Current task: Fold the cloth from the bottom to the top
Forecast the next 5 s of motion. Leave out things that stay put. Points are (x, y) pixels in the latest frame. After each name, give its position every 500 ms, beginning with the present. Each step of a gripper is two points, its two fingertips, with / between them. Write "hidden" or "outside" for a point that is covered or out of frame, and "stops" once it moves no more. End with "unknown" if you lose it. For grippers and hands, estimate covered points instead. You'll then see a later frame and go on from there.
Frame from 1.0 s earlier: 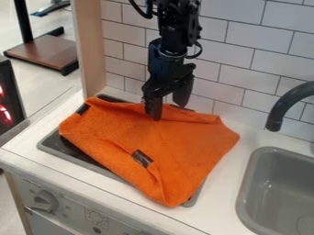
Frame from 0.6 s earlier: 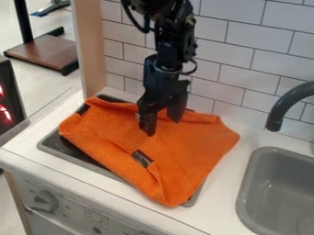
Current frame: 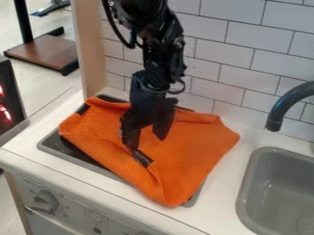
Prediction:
orange cloth: (152, 145) (152, 145) (152, 145) (153, 143) (152, 145) (151, 144) (155, 136) (160, 127) (160, 127) (160, 127) (158, 131)
black robot gripper: (132, 152)/(161, 140) (132, 161)/(160, 150) (132, 169)/(158, 158) (145, 163)/(155, 160) (150, 160)/(156, 158) (152, 152)/(157, 150) (163, 131)/(169, 129) (177, 107)/(184, 105) (173, 109)/(179, 106) (173, 116)/(180, 114) (169, 119)/(181, 112)

